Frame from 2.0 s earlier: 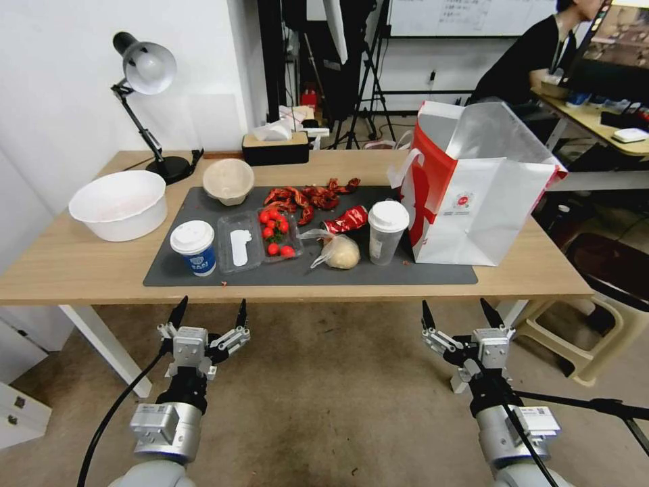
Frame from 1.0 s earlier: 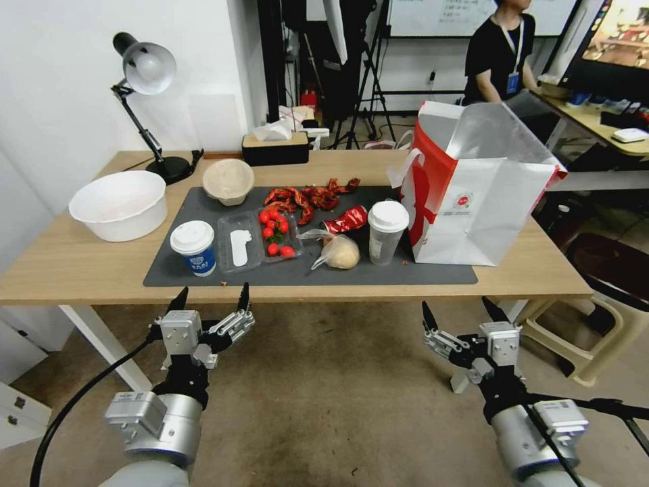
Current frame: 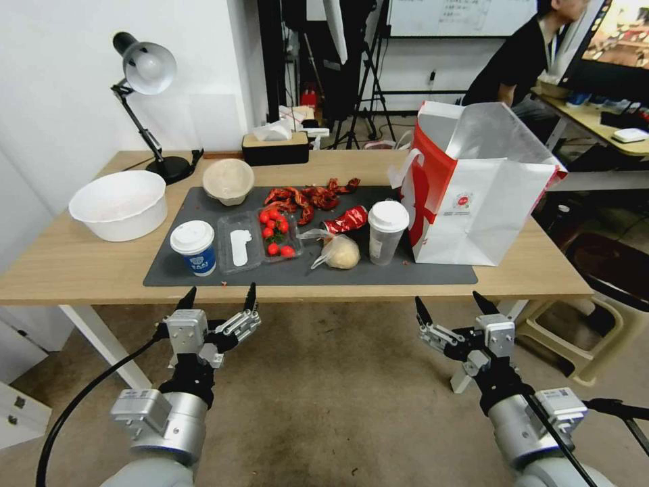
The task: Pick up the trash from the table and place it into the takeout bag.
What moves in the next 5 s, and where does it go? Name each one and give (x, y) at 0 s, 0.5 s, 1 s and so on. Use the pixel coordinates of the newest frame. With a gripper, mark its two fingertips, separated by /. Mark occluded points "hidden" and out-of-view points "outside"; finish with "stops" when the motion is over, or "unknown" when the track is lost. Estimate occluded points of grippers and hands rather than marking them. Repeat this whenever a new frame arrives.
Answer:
clear cup with white lid: (386, 231) (386, 231) (386, 231) (386, 231) (387, 231) (387, 225) (406, 177) (488, 82) (494, 116) hidden hidden
robot's left gripper: (196, 289)/(253, 285) (207, 294)/(262, 291) (200, 299)/(254, 294) (196, 302)/(250, 295) stops
robot's right gripper: (474, 297)/(418, 303) (452, 256)/(401, 265) (426, 238)/(383, 250) (418, 222)/(376, 234) (412, 219)/(372, 232) (399, 224)/(372, 233) (414, 160)/(400, 164) (506, 67)/(506, 67) (510, 114)/(485, 114) (519, 115)/(469, 113) (498, 132)/(444, 138)

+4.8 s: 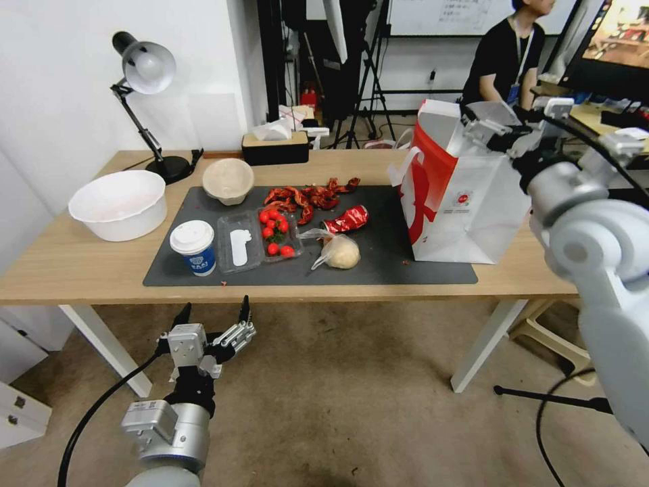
bun in plastic bag: (338, 251) (338, 251) (338, 251) (338, 251) (338, 251) (338, 251) (336, 249) (339, 246) (364, 223) (413, 176) (463, 129)
robot's right gripper: (516, 105)/(464, 104) (474, 201)/(419, 213) (467, 286)/(415, 295) (463, 301)/(413, 309) (445, 287)/(396, 297) (390, 241)/(347, 251) (356, 242)/(317, 247) (351, 250)/(322, 253) (357, 234)/(347, 236) (456, 84)/(449, 84) (493, 111)/(476, 111)

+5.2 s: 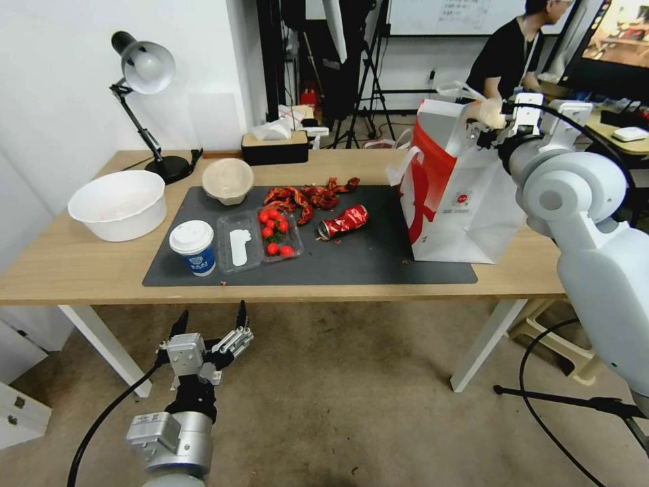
robot's right gripper: (499, 117)/(473, 116) (517, 127)/(465, 125) (516, 112)/(462, 110) (500, 157)/(440, 164) (462, 283)/(412, 290) (452, 305)/(404, 313) (415, 254)/(374, 248) (376, 223)/(346, 198) (361, 236)/(333, 210) (355, 238)/(328, 211) (348, 235)/(324, 210)

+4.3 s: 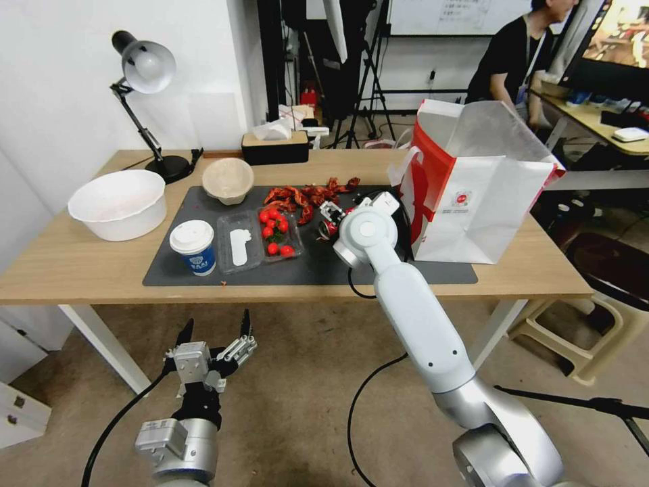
crushed red can: (344, 222) (345, 215) (347, 207) (349, 200) (366, 115) (486, 71) hidden hidden hidden hidden hidden
robot's right gripper: (357, 238)/(330, 211) (352, 236)/(325, 209) (342, 232)/(325, 214) (344, 224)/(337, 217) (371, 128)/(357, 131) (487, 87)/(471, 90) (508, 111)/(463, 116) (505, 114)/(448, 119) (481, 155)/(426, 162) (478, 294)/(429, 300) (451, 315)/(403, 322)

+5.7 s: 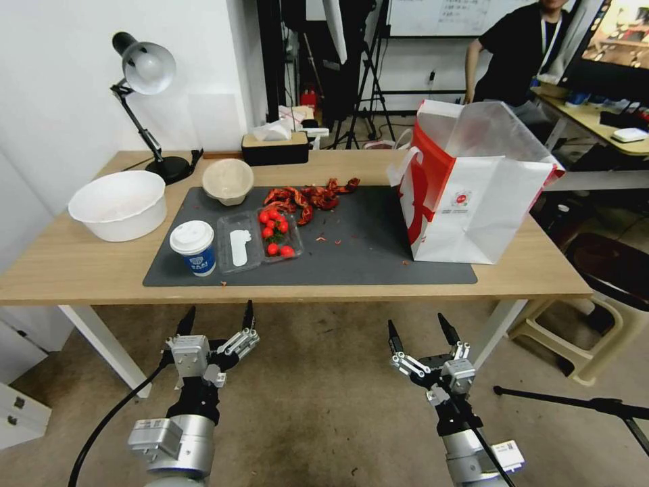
blue paper cup with white lid: (195, 248) (195, 248) (195, 248) (195, 248) (195, 248) (194, 242) (192, 228) (204, 201) (271, 124) (381, 74) (444, 77)
robot's left gripper: (197, 308)/(251, 303) (177, 296)/(231, 286) (163, 288)/(214, 277) (161, 270)/(209, 262) (172, 255)/(216, 250) (173, 252)/(215, 248) (185, 245)/(204, 244) (201, 215)/(201, 215) (268, 131)/(269, 131) (398, 52)/(398, 52) (464, 77)/(464, 78)
robot's right gripper: (437, 315)/(390, 323) (438, 314)/(390, 322) (431, 306)/(384, 315) (429, 303)/(382, 312) (431, 308)/(384, 315) (434, 312)/(386, 319) (435, 314)/(387, 320) (434, 315)/(386, 321) (435, 316)/(386, 323) (436, 320)/(386, 326) (437, 323)/(388, 329)

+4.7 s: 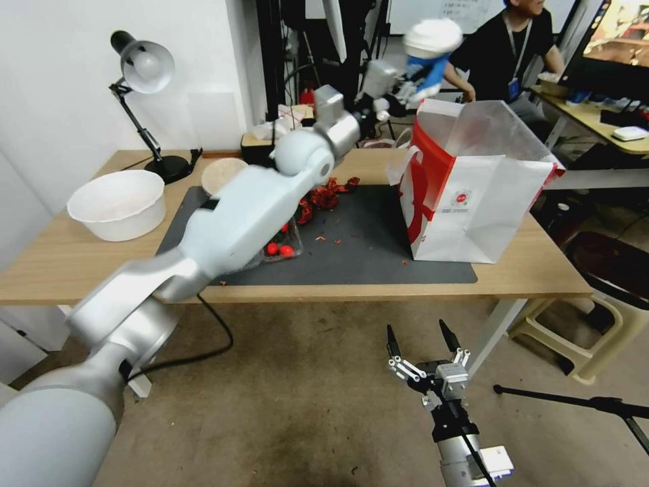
blue paper cup with white lid: (429, 57) (454, 90) (479, 124) (481, 133) hidden hidden hidden hidden hidden hidden hidden
robot's left gripper: (436, 66)/(436, 66) (480, 104)/(480, 104) (470, 114)/(473, 131) (456, 100)/(465, 141) (445, 93)/(458, 139) (393, 88)/(435, 102) (297, 125)/(341, 130) (256, 149)/(301, 151) (191, 213)/(240, 210) (165, 275)/(217, 268) (170, 304)/(220, 298)

